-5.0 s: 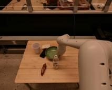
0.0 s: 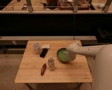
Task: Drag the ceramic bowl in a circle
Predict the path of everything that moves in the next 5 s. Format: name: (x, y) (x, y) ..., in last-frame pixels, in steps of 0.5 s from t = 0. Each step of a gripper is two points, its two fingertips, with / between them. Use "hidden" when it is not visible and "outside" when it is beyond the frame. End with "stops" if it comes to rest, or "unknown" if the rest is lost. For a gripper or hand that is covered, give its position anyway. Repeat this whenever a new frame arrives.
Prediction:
green ceramic bowl: (64, 55) (64, 55) (65, 56) (65, 56) (66, 56) (66, 58) (66, 61) (67, 63) (67, 59) (67, 55) (67, 50)
robot's right gripper: (69, 60)/(68, 59) (75, 62)/(74, 61) (70, 58)/(69, 58) (66, 59)/(66, 58) (69, 61)/(69, 61) (72, 63)/(72, 62) (68, 68)/(67, 68) (72, 69)/(71, 68) (82, 65)/(81, 65) (79, 57)/(79, 56) (70, 55)/(70, 54)

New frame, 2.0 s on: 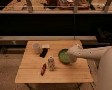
green ceramic bowl: (66, 56) (66, 58) (66, 61) (67, 63) (67, 59) (67, 55) (67, 50) (67, 51) (67, 51) (66, 52) (66, 52)
robot's right gripper: (69, 61)/(69, 61) (72, 63)/(72, 62) (68, 68)/(67, 68) (72, 69)/(71, 68) (82, 65)/(81, 65) (79, 57)/(79, 56) (70, 55)/(70, 54) (63, 56)/(62, 56) (66, 58)/(65, 58) (73, 60)/(72, 59) (69, 58)/(69, 57)

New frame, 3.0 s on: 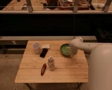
green ceramic bowl: (67, 50) (67, 51) (67, 51) (66, 52) (66, 52) (66, 52) (66, 53) (66, 53) (65, 54) (65, 54) (65, 54)
robot's right gripper: (70, 55)/(70, 54) (63, 56)/(62, 56) (66, 58)/(65, 58) (73, 60)/(72, 59) (69, 58)/(69, 57) (64, 57)/(64, 57) (65, 60)/(65, 59) (69, 60)/(69, 59) (66, 59)/(66, 59) (68, 59)/(68, 58) (67, 60)/(67, 59)

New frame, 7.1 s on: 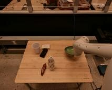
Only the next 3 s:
green ceramic bowl: (72, 51) (69, 49) (67, 47) (62, 46) (58, 47) (57, 47) (57, 48)
robot's right gripper: (74, 55)/(74, 54) (76, 53)/(75, 53) (69, 50)/(69, 49) (65, 49)/(64, 49) (59, 53)/(59, 53) (59, 54)/(59, 53) (59, 54)/(58, 54)

